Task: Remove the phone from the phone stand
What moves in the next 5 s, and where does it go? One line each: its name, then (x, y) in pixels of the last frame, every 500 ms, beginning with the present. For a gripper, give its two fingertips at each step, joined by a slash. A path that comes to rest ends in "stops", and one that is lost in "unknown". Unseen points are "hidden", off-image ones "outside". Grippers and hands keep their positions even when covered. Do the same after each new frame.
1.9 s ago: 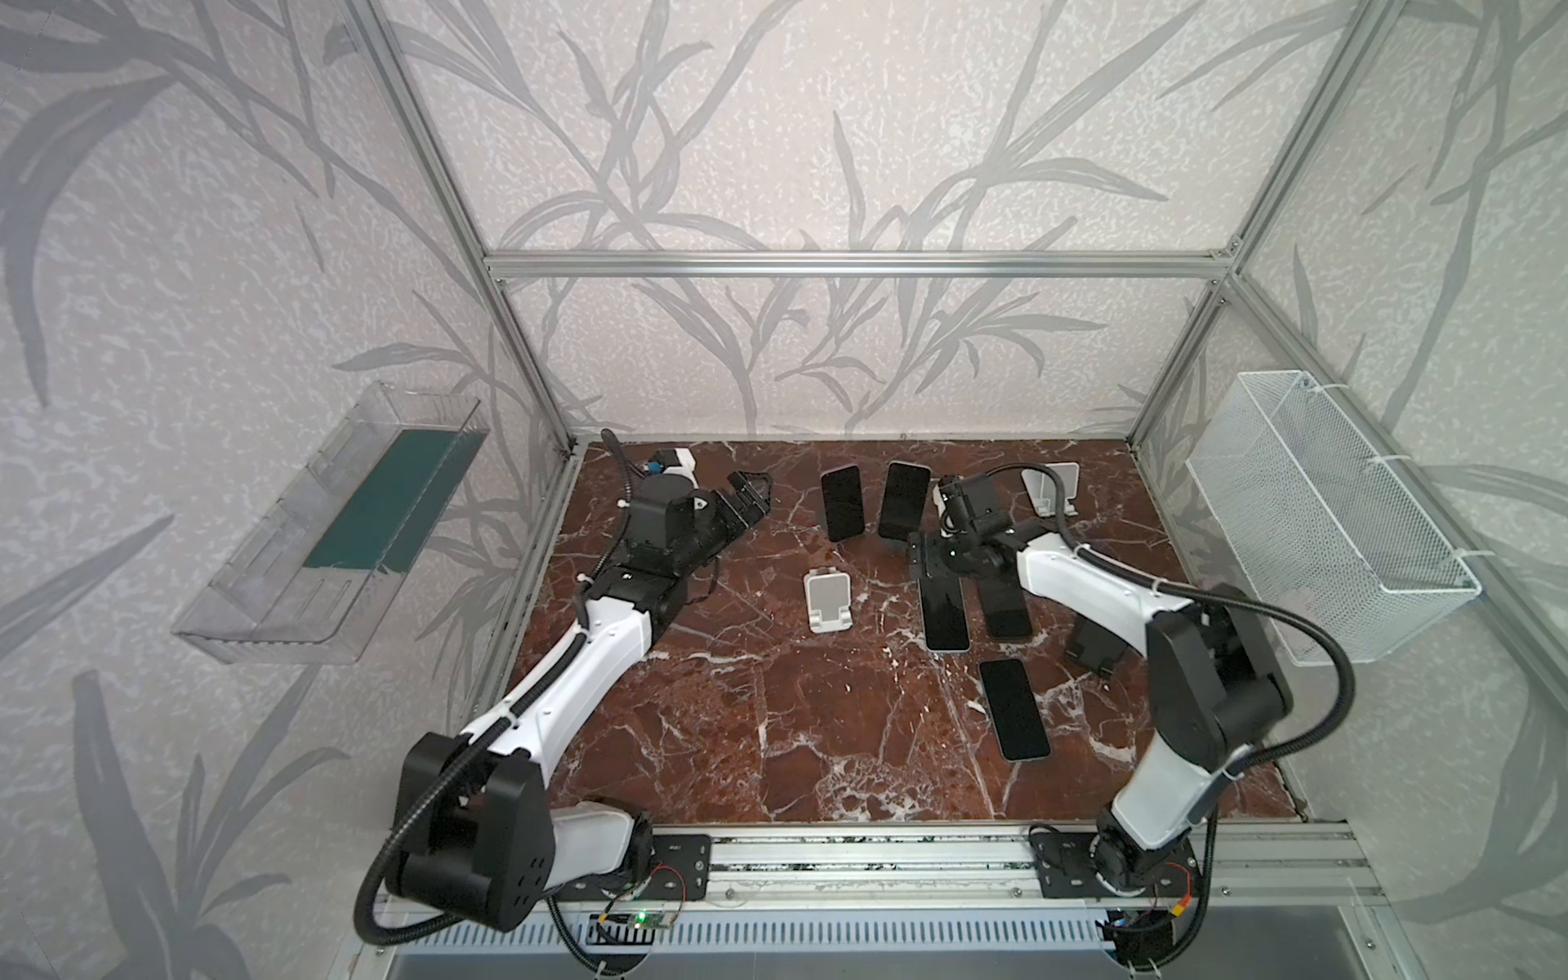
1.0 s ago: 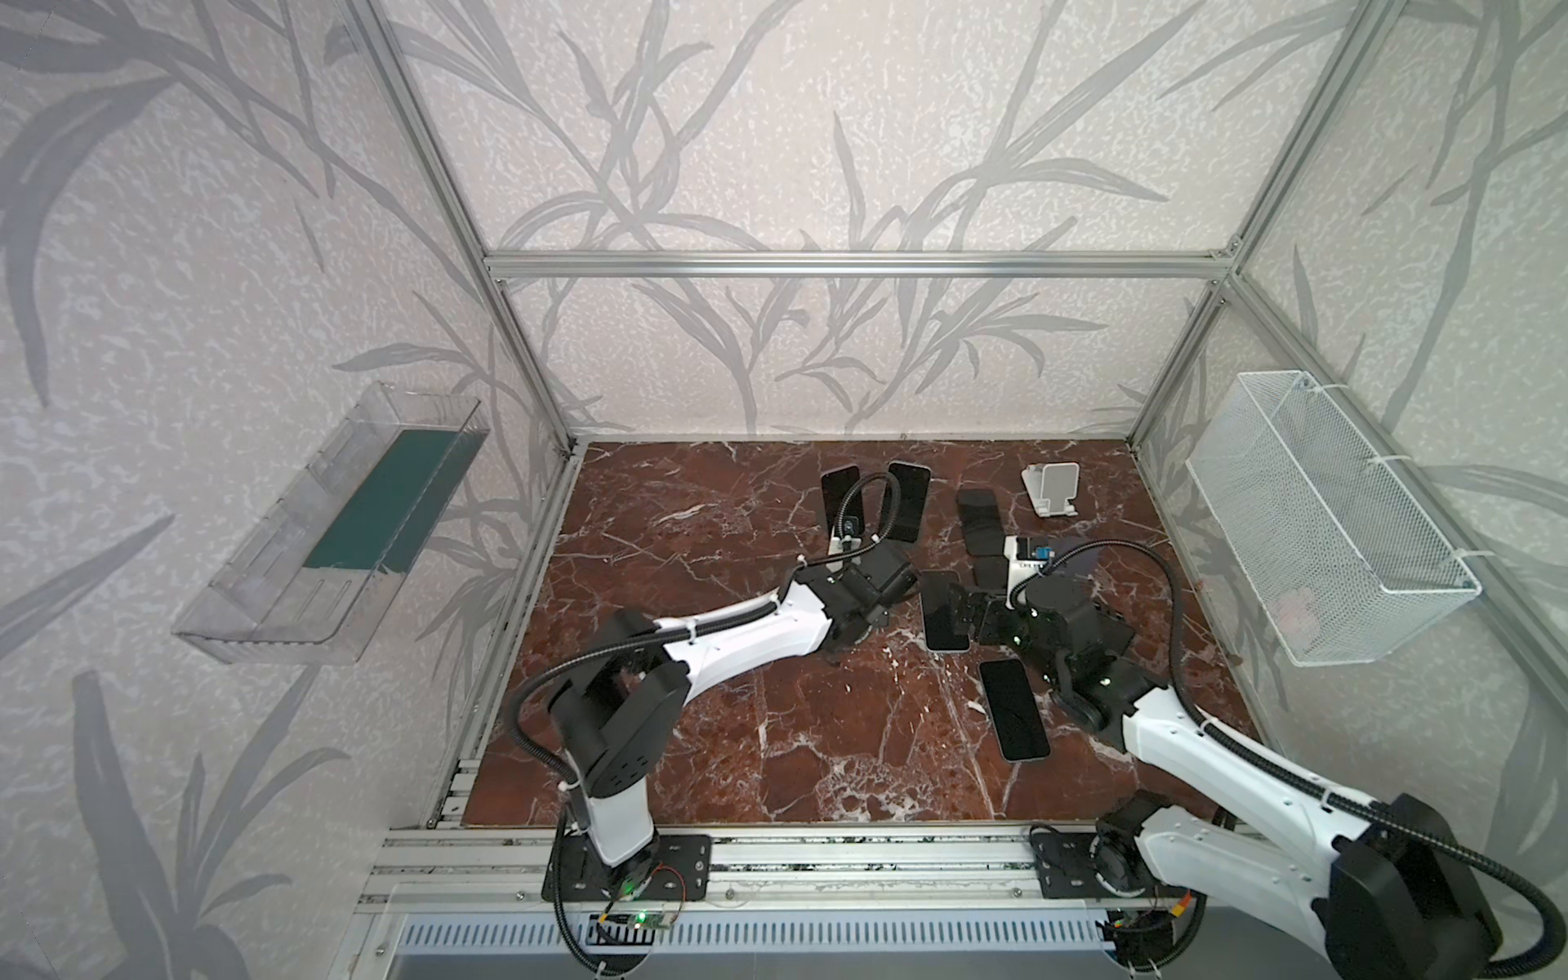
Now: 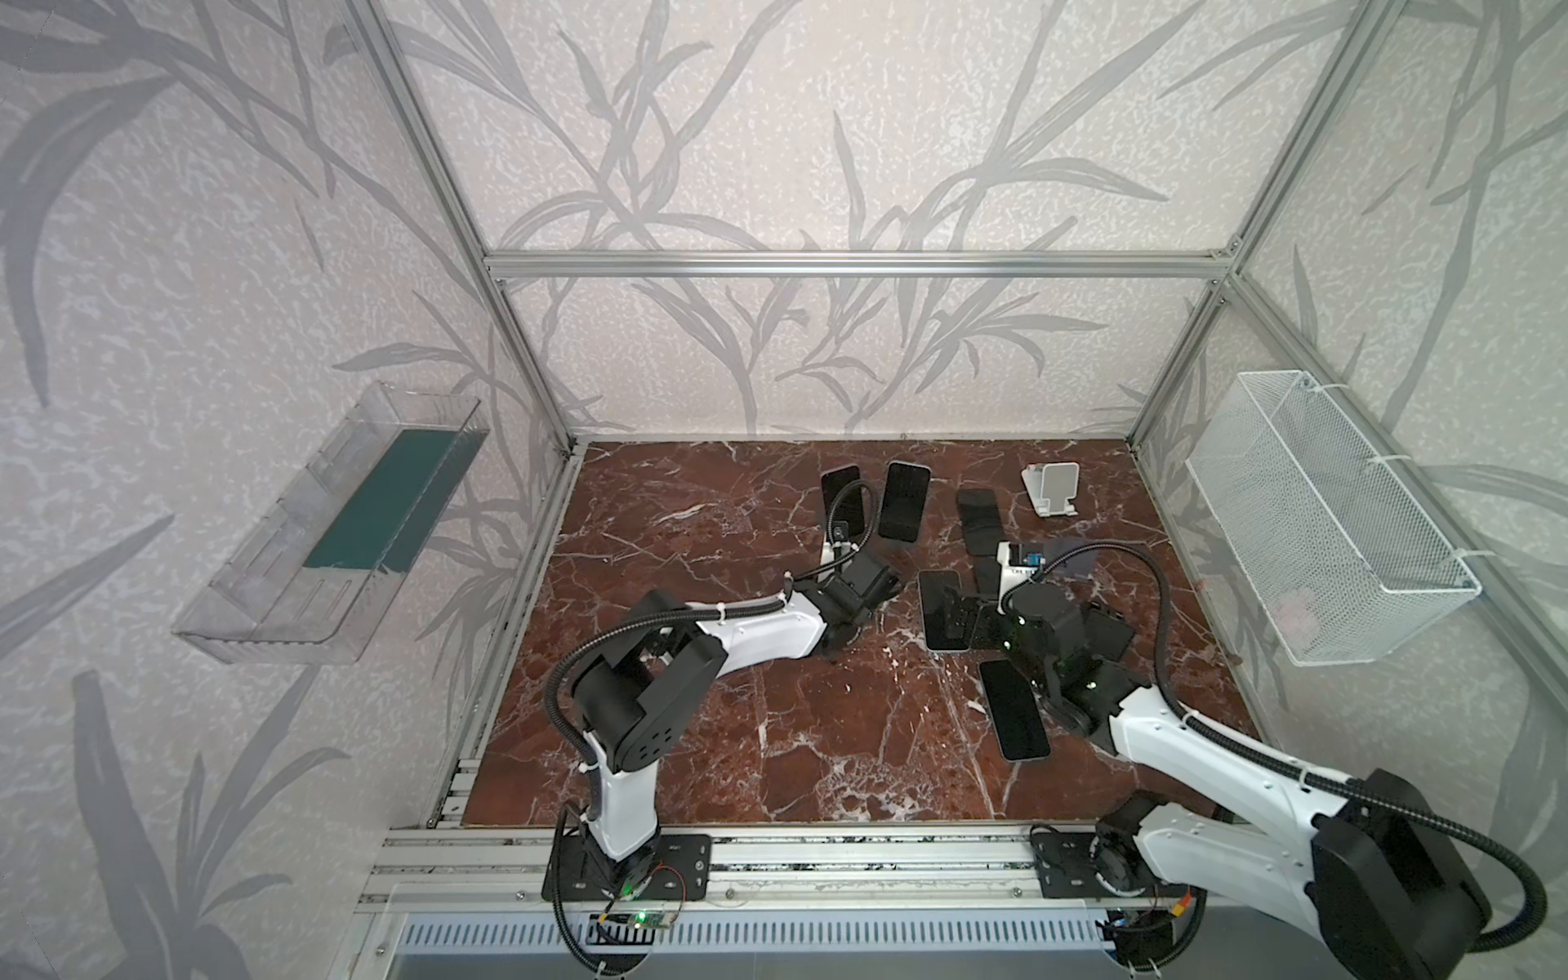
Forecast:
left gripper: (882, 563)/(897, 590) (852, 563)/(867, 583) (790, 531)/(815, 540) (771, 501)/(800, 512) (754, 476)/(782, 496) (720, 469)/(742, 512) (751, 484)/(775, 518) stops
right gripper: (946, 637)/(951, 600) (943, 638)/(948, 601) (943, 639)/(948, 602) (943, 641)/(948, 604) (942, 629)/(947, 593) (933, 566)/(941, 533) (888, 533)/(912, 513) (877, 512)/(919, 507) stops

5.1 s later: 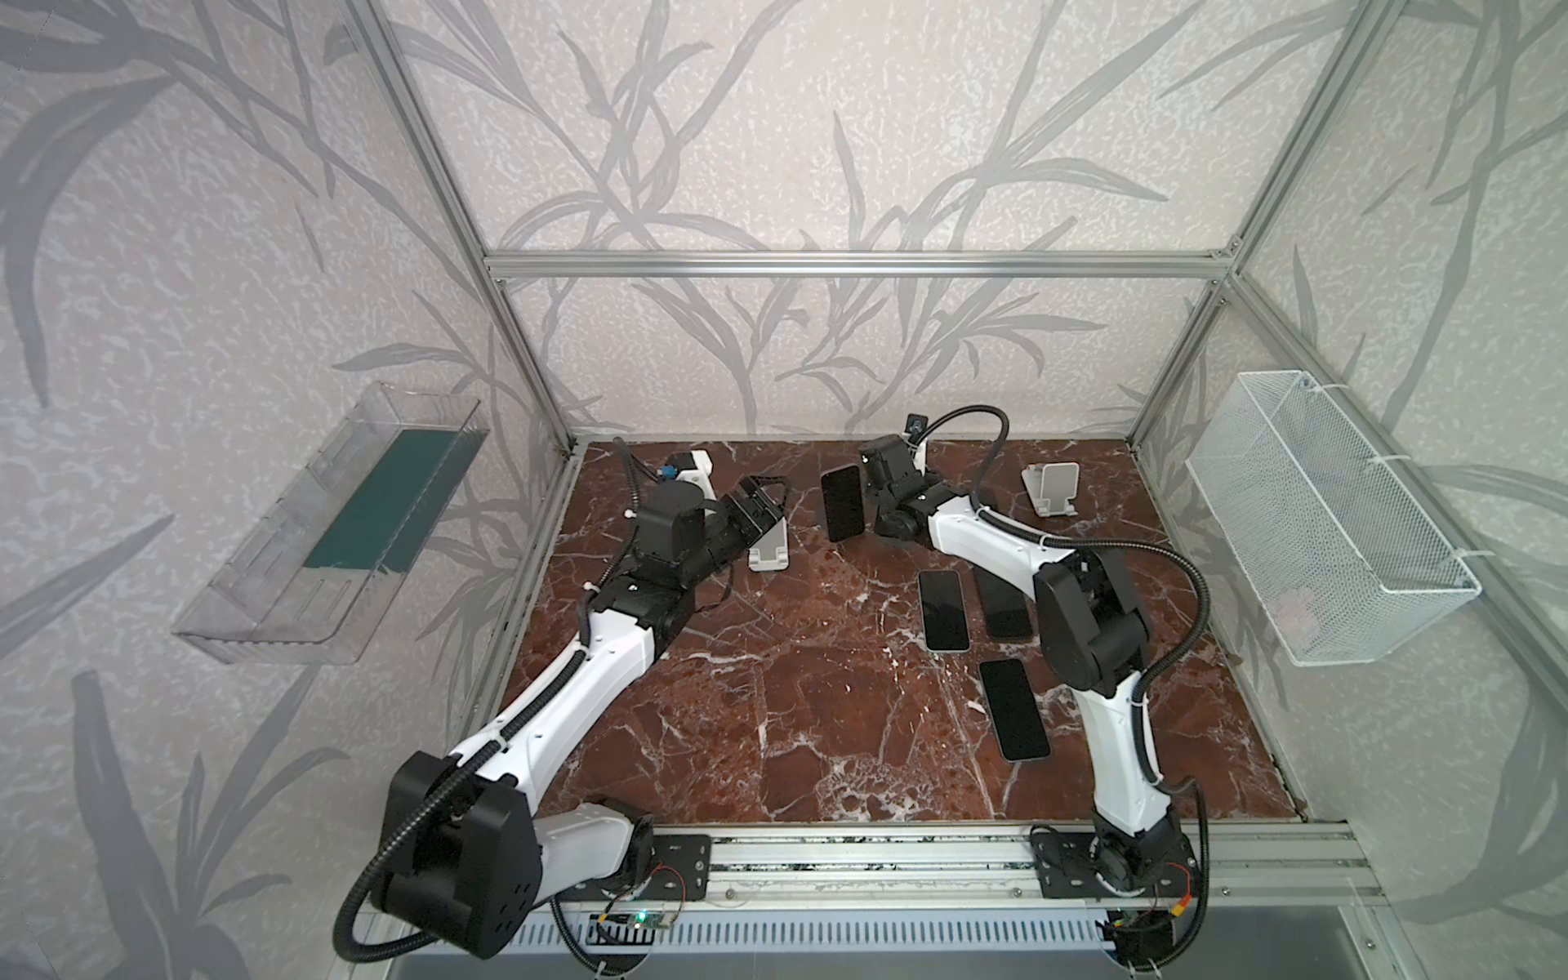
black smartphone: (904, 500) (903, 500) (902, 505) (924, 529) (956, 601) (956, 675) (955, 713) (954, 730) (946, 722) stops
left gripper: (755, 480)/(781, 512) (752, 480)/(779, 512) (753, 480)/(780, 512) (760, 479)/(787, 511) (783, 489)/(805, 523) (792, 497)/(814, 531) stops
right gripper: (882, 510)/(924, 512) (882, 510)/(923, 512) (882, 512)/(923, 514) (902, 533)/(944, 533) (933, 596)/(978, 596) (932, 657)/(980, 657) (929, 687)/(979, 686) (926, 704)/(977, 702) (917, 700)/(971, 698) (907, 693)/(965, 690) (904, 691)/(965, 689)

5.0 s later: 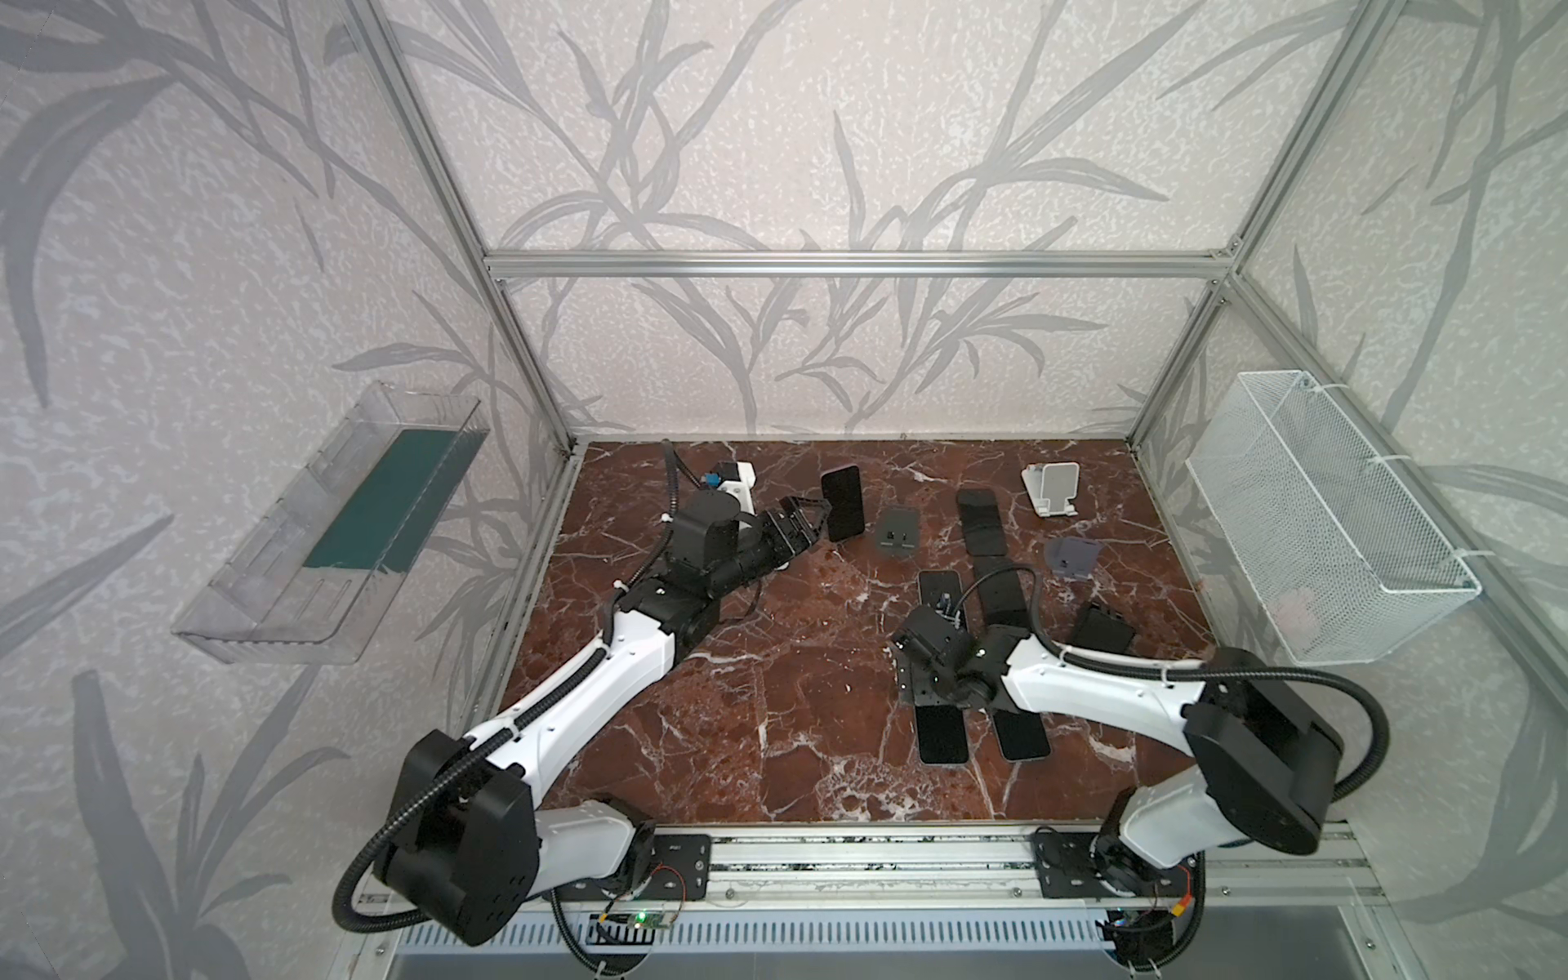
black smartphone: (843, 502) (843, 502) (843, 502) (843, 502) (843, 502) (843, 502) (842, 503) (839, 504) (835, 500) (832, 507) (840, 543)
left gripper: (796, 500)/(818, 534) (796, 501)/(818, 535) (796, 502)/(818, 536) (796, 502)/(818, 537) (795, 502)/(817, 537) (787, 498)/(809, 533) (777, 493)/(799, 527) (777, 495)/(799, 529) (774, 492)/(797, 526) (768, 488)/(792, 523) (759, 484)/(783, 518)
right gripper: (904, 691)/(965, 688) (896, 669)/(936, 653) (888, 647)/(908, 618) (872, 611)/(873, 572) (833, 536)/(849, 511) (820, 508)/(865, 501) (816, 505)/(864, 500) (818, 507)/(861, 502) (814, 503)/(857, 498) (809, 510)/(854, 505) (816, 547)/(862, 540)

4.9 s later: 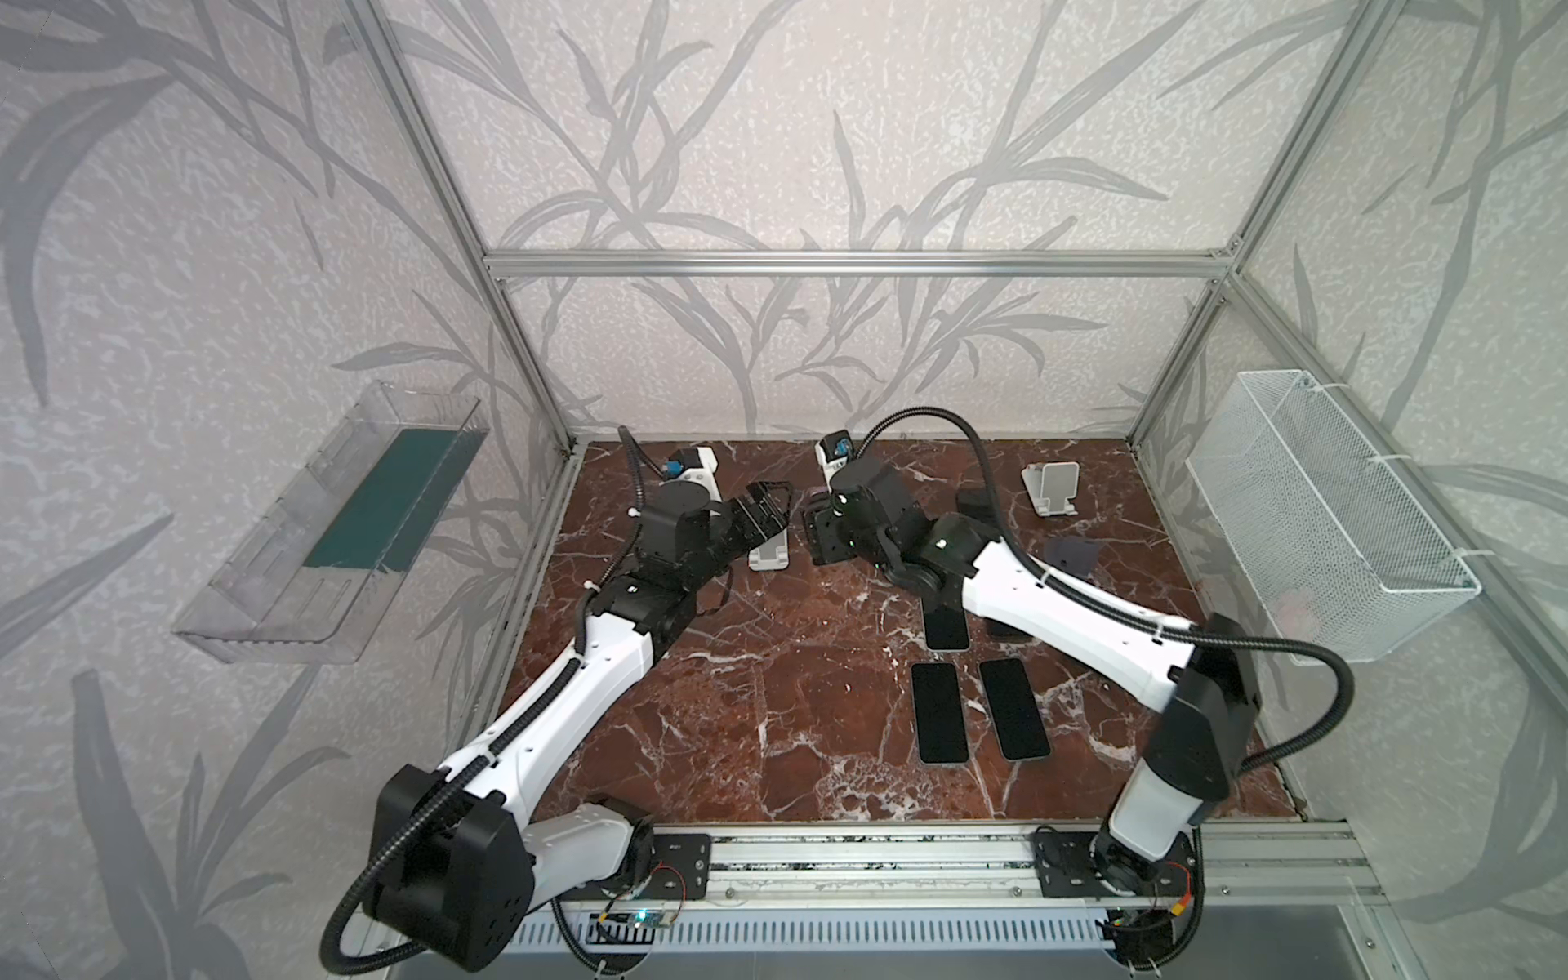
black smartphone: (831, 527) (879, 608) (889, 674) (870, 706) (860, 720) (856, 719) (853, 718) (859, 719) (870, 720) stops
left gripper: (760, 485)/(784, 519) (755, 480)/(781, 514) (745, 473)/(772, 507) (750, 475)/(777, 510) (752, 478)/(779, 512) (755, 480)/(782, 515) (757, 483)/(784, 517) (758, 483)/(784, 517) (759, 483)/(784, 517) (784, 495)/(806, 531) (824, 516)/(838, 555)
right gripper: (806, 532)/(853, 524) (855, 610)/(902, 603) (862, 671)/(914, 669) (845, 696)/(894, 693) (833, 706)/(885, 701) (828, 707)/(879, 699) (820, 707)/(873, 696) (823, 706)/(878, 695) (839, 706)/(894, 702) (889, 678)/(923, 661) (1010, 656)/(1024, 624)

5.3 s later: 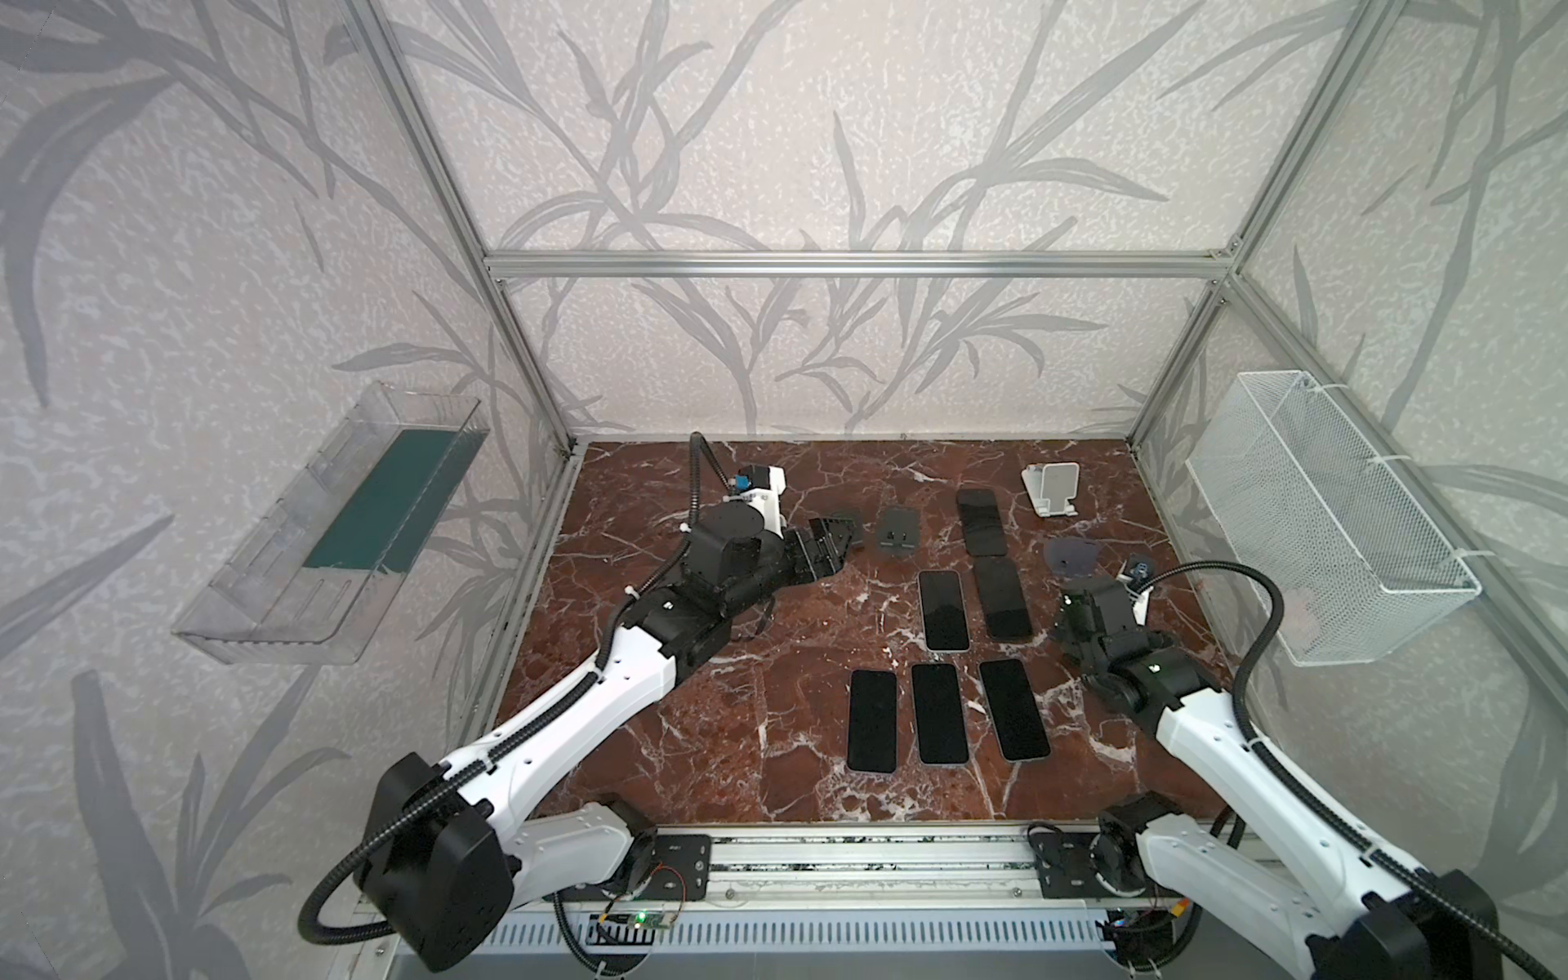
black phone stand: (1098, 639) (1097, 639) (1094, 633) (1054, 615) (919, 596) (852, 593) stops
left gripper: (828, 519)/(843, 561) (828, 519)/(843, 561) (828, 519)/(843, 561) (826, 518)/(840, 560) (809, 508)/(823, 550) (793, 501)/(809, 541) (786, 500)/(804, 539) (781, 480)/(789, 527) (740, 588)/(742, 622) (698, 585)/(702, 618) (680, 578)/(685, 612)
right gripper: (1058, 637)/(1083, 608) (1066, 644)/(1100, 617) (1070, 641)/(1100, 614) (1034, 626)/(1056, 597) (899, 608)/(924, 584) (833, 605)/(866, 590) (826, 605)/(870, 590) (904, 617)/(902, 576) (995, 632)/(995, 598) (1012, 638)/(1013, 605) (1015, 627)/(1018, 594)

